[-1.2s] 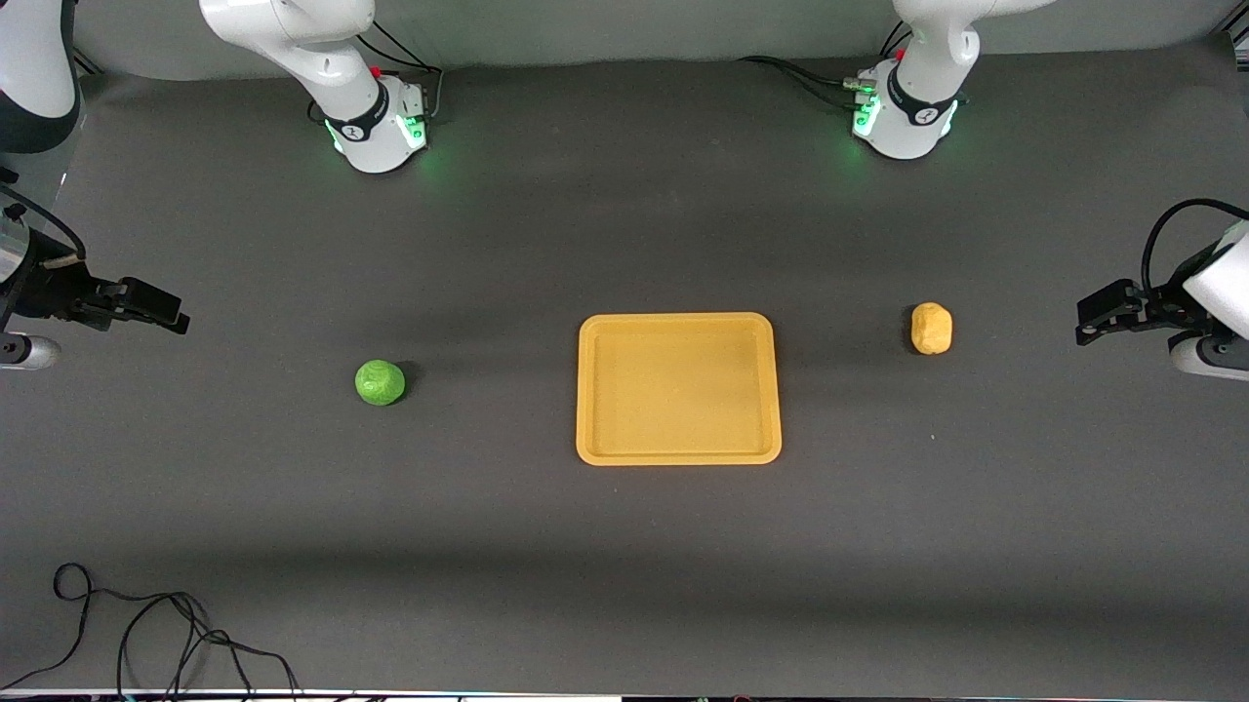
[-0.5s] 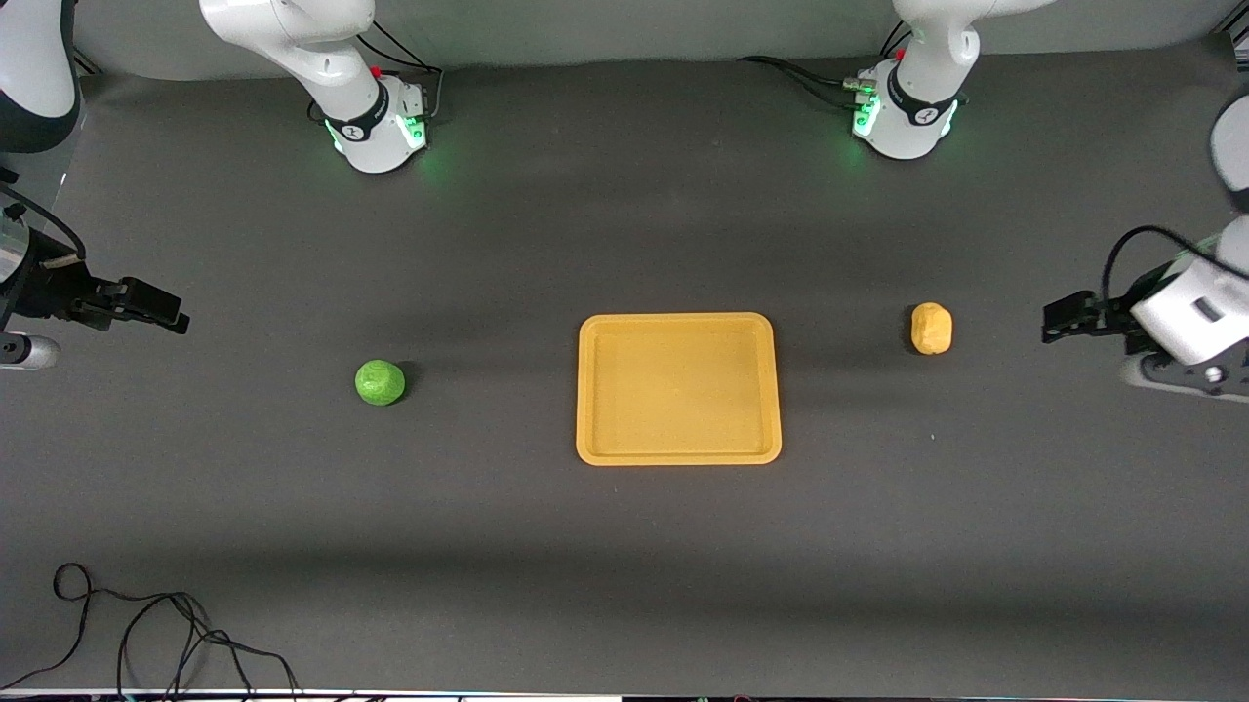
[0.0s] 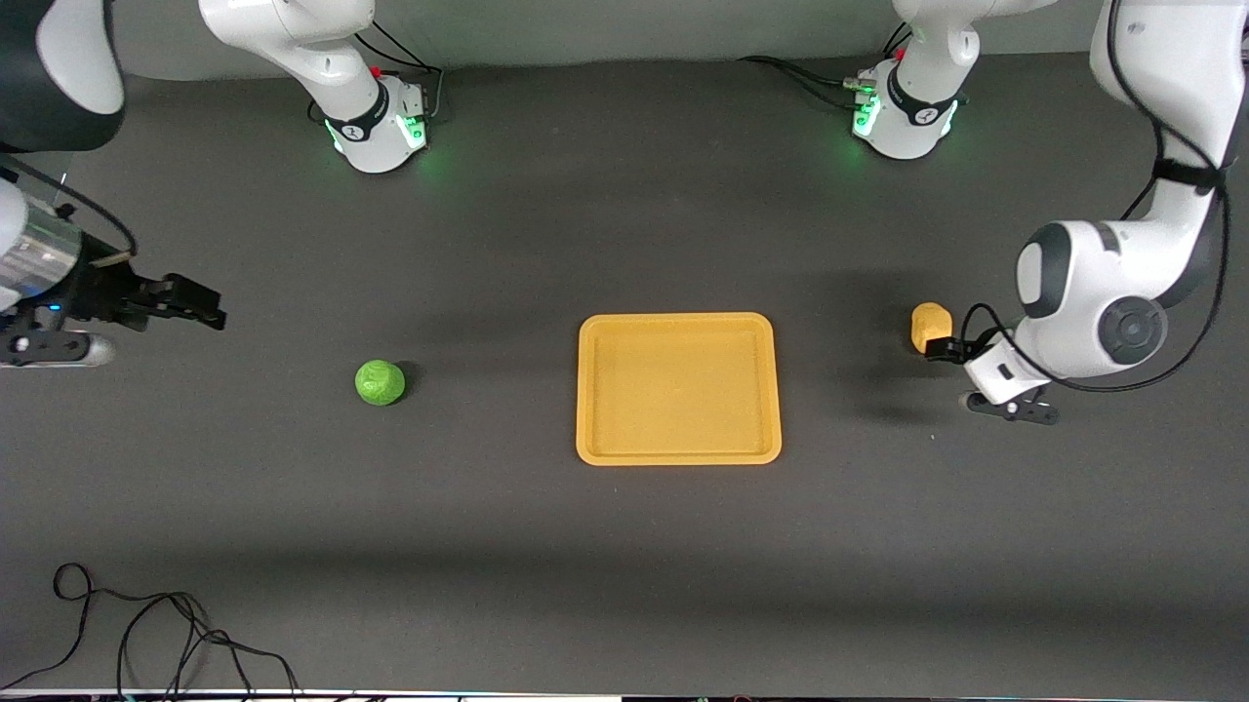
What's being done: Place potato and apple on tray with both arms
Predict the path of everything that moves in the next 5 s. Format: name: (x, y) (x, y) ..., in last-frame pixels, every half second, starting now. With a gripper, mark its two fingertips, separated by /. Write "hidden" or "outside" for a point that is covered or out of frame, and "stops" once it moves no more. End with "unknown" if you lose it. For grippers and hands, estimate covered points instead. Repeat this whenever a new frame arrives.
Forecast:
green apple: (381, 382) (381, 382) (381, 382) (381, 382) (381, 382) (363, 382) (297, 378) (356, 372) hidden hidden hidden
yellow potato: (931, 328) (931, 326) (903, 330) (775, 365) (750, 374) stops
robot's left gripper: (933, 356)/(987, 365) (922, 330)/(951, 337) (911, 336)/(940, 340) (764, 368)/(794, 370) (743, 380)/(772, 381) (730, 378)/(782, 381) (850, 343)/(917, 344) (1040, 313)/(1123, 316) (1071, 312)/(1161, 327) (1074, 322)/(1161, 339) (1079, 324)/(1165, 341)
robot's right gripper: (150, 324)/(221, 322) (232, 313)/(300, 303) (289, 353)/(348, 345) (336, 382)/(387, 377) (353, 395)/(401, 390) (356, 399)/(393, 395) (278, 387)/(323, 383) (304, 390)/(356, 384) (544, 357)/(594, 357) (649, 371)/(692, 373) (648, 402)/(687, 403)

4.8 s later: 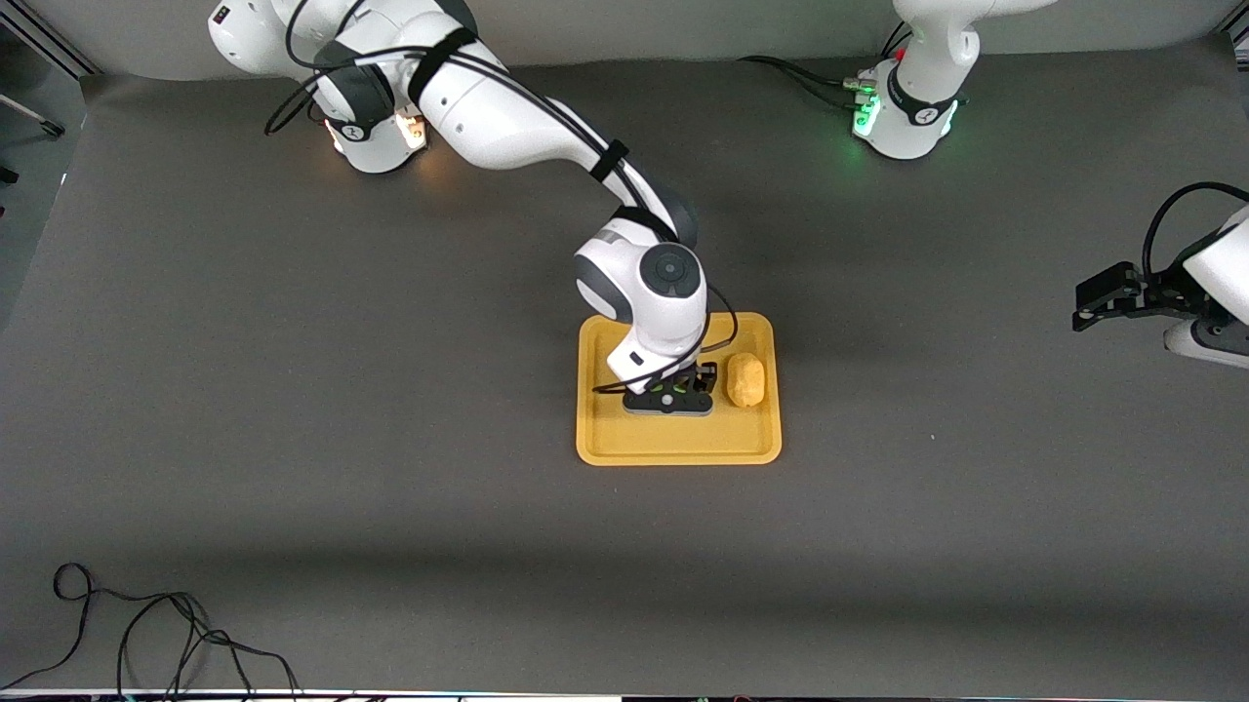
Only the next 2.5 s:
robot's right gripper: (648, 396)/(688, 398) (647, 402)/(690, 403) (635, 379)/(693, 383) (496, 340)/(568, 345) (242, 356)/(317, 357) (116, 331)/(188, 334)

